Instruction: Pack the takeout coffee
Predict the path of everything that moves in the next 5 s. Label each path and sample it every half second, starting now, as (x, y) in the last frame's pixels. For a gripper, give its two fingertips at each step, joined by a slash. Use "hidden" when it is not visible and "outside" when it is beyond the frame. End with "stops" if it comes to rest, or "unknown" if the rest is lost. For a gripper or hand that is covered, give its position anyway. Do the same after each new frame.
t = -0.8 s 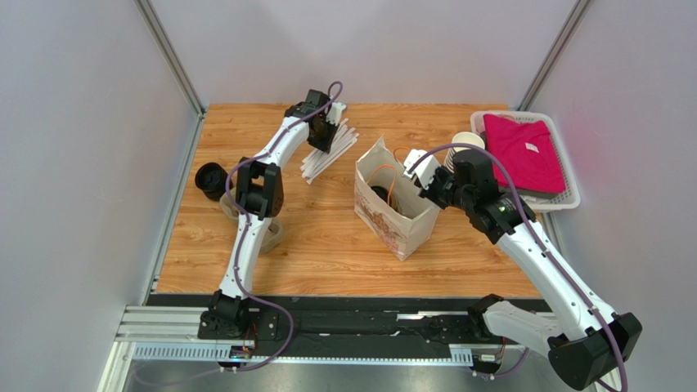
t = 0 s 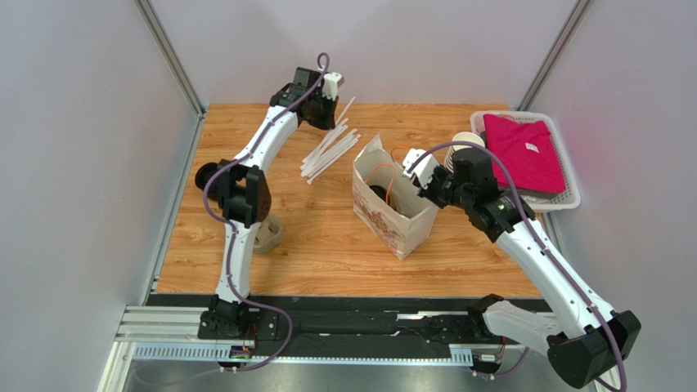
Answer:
white wrapped straw: (337, 123) (322, 116) (318, 107) (322, 98) (346, 94) (362, 105) (369, 114) (383, 130) (401, 154) (388, 179) (372, 190)
coffee cup with black lid: (377, 195) (368, 201) stops
robot's left gripper: (335, 127)/(335, 127) (317, 111)/(317, 111) (318, 112)/(318, 112) (321, 102)/(321, 102) (345, 101)/(345, 101) (361, 119)/(361, 119) (368, 125)/(368, 125) (316, 108)/(334, 124) (277, 110)/(298, 124) (277, 129)/(300, 140) (275, 132)/(300, 139)
robot's right gripper: (421, 184)/(421, 184) (406, 182)/(406, 182) (400, 182)/(408, 165) (406, 156)/(429, 128) (389, 83)/(416, 61) (371, 80)/(386, 62) (379, 73)/(382, 70) (391, 74)/(391, 74) (392, 123)/(392, 123) (381, 167)/(392, 150) (390, 140)/(416, 114)

